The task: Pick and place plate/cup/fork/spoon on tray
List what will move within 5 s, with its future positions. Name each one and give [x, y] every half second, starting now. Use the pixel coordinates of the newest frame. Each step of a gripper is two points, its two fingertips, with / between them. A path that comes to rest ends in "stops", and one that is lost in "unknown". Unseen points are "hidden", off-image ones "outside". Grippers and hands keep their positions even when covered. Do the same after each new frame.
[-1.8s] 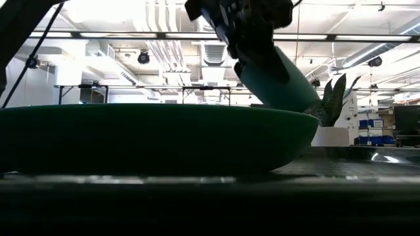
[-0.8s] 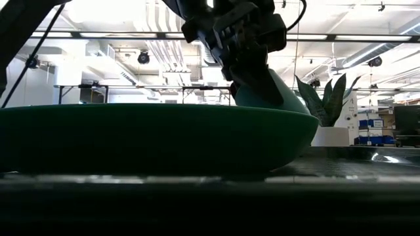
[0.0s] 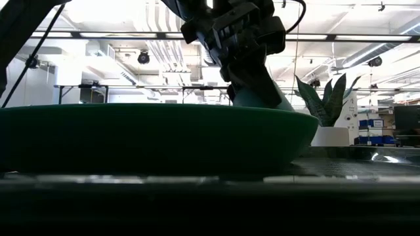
teal cup: [268, 117] [302, 125] [329, 132] [337, 134] [335, 136] [334, 136] [334, 135] [333, 134] [333, 134] [335, 134] [343, 134]
robot's left gripper: [275, 104]/[275, 101] [282, 98]/[282, 90] [281, 96]/[281, 95] [221, 58]/[221, 58] [129, 7]/[129, 7] [122, 12]/[122, 12] [120, 13]/[120, 13] [114, 8]/[114, 8] [113, 7]/[113, 7] [105, 2]/[105, 2] outside
robot's right gripper: outside outside outside outside [290, 12]/[290, 12] [287, 57]/[287, 57] [257, 63]/[256, 68] [299, 91]/[298, 97] [290, 103]/[292, 106] [282, 113]/[290, 114] [287, 95]/[295, 99]

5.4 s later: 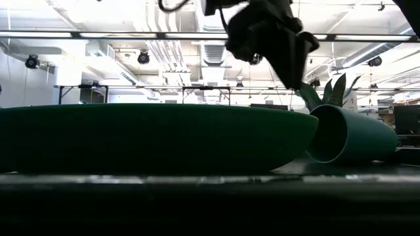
teal cup: [350, 134] [357, 134] [363, 133] [365, 133] [361, 133] [358, 134] [366, 134] [378, 134] [369, 133] [374, 132] [390, 133]
green plate: [144, 138] [151, 138] [159, 138] [165, 138] [169, 138] [174, 138] [178, 138] [184, 138] stops
metal tray: [220, 173] [223, 172] [226, 172] [229, 171] [231, 170] [234, 170] [236, 170] stops
robot's right gripper: [289, 90]/[296, 92] [326, 104]/[332, 105] [318, 121]/[324, 120] [331, 132]/[335, 130] [323, 109]/[328, 108] [326, 116]/[330, 115] [330, 131]/[333, 128] [330, 130]/[330, 130] [301, 102]/[302, 102] [355, 95]/[361, 94] [394, 115]/[393, 110]

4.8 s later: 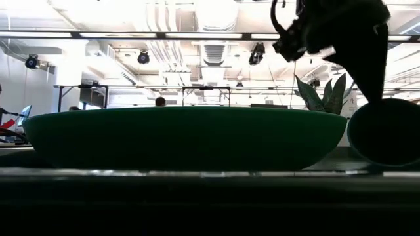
teal cup: [385, 132] [388, 132] [345, 122] [296, 75] [313, 18] [333, 17] [350, 42] [383, 72] [375, 90] [368, 109] [361, 120]
green plate: [184, 138] [184, 138] [180, 138] [161, 138] stops
robot's right gripper: [380, 104]/[382, 101] [390, 123]/[388, 117] [385, 123]/[385, 123] [321, 57]/[321, 57] outside outside [367, 18]/[367, 18] [411, 62]/[411, 62] [387, 96]/[388, 96] [384, 96]/[384, 96] [383, 92]/[383, 92]

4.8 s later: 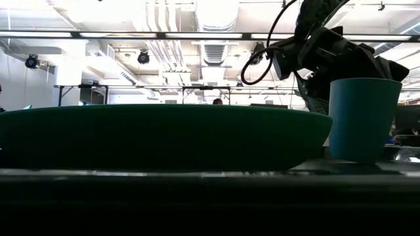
teal cup: [363, 120] [358, 121] [354, 122] stops
green plate: [161, 138] [161, 138] [161, 138] [161, 138] [161, 138] [161, 138] [161, 138] [161, 138] [161, 138] [208, 98] [248, 111]
robot's left gripper: outside outside outside outside [102, 2]/[102, 2] [140, 26]/[140, 26] [176, 87]/[176, 87] [205, 108]/[205, 108] [262, 127]/[262, 127] [302, 147]/[302, 147] [374, 89]/[374, 89]
robot's right gripper: [383, 93]/[383, 93] [380, 93]/[381, 94] [375, 92]/[381, 95] [366, 93]/[373, 97] [345, 61]/[352, 66] outside outside outside outside outside outside

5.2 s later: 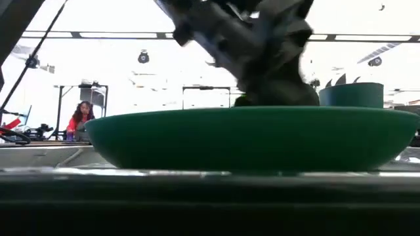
teal cup: [352, 123] [352, 123] [352, 123] [352, 123] [352, 123] [350, 123] [335, 123] [311, 123] [307, 123] stops
green plate: [253, 138] [253, 138] [253, 138] [274, 137] [354, 133] [360, 132] [331, 132] [296, 132] [289, 132] stops
metal tray: [236, 170] [236, 170] [236, 170] [236, 170] [236, 170] [235, 170] [224, 168] [208, 165] stops
robot's left gripper: [324, 115]/[324, 115] [178, 105]/[178, 105] [136, 139]/[136, 139] [151, 155]/[151, 155] [197, 145]/[197, 145] [154, 154]/[154, 154] [126, 165]/[126, 165] [118, 157]/[118, 157] [156, 95]/[156, 95] [154, 127]/[165, 127] [159, 139]/[173, 138]

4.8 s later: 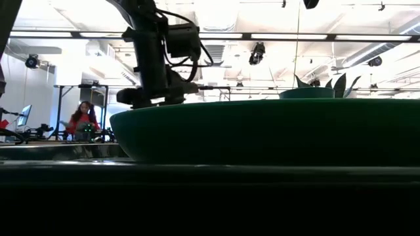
fork with teal handle: hidden hidden hidden hidden [125, 54] [87, 68] [50, 81] [41, 119] [39, 157] [58, 155] [62, 156]
robot's left gripper: [156, 133]/[169, 133] [157, 148]/[171, 149] [163, 156]/[171, 157] [156, 138]/[156, 138] [132, 46]/[132, 46] [108, 59]/[108, 59] [39, 81]/[39, 81] [37, 139]/[37, 139] [33, 169]/[33, 169] [57, 167]/[57, 167] [72, 149]/[85, 146]

